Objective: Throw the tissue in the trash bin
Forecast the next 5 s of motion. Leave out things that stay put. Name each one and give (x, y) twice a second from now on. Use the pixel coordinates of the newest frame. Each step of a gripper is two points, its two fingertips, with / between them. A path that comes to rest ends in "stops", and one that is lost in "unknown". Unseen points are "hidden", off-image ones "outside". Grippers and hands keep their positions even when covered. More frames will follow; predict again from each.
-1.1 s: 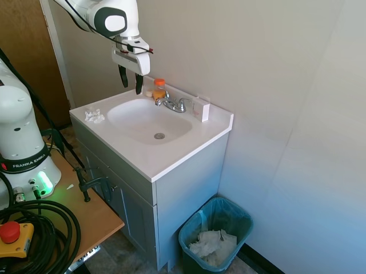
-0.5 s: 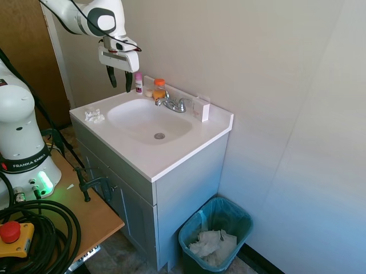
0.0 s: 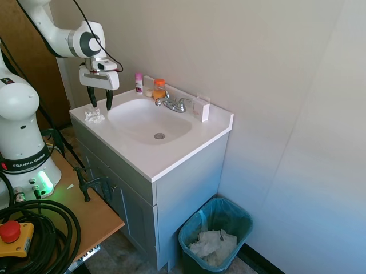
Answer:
crumpled white tissue: (94, 116) (93, 117) (93, 117) (99, 111) (116, 94) (132, 78) (173, 88) (203, 119) (218, 161) (216, 168) (211, 221)
robot gripper: (95, 107)/(109, 110) (91, 114)/(103, 118) (93, 114)/(102, 119) (101, 109)/(107, 113) (119, 92)/(124, 95) (137, 75)/(140, 77) (178, 85)/(181, 87) (207, 115)/(208, 118) (223, 159)/(225, 161) (223, 164)/(226, 170) (227, 157)/(231, 167)

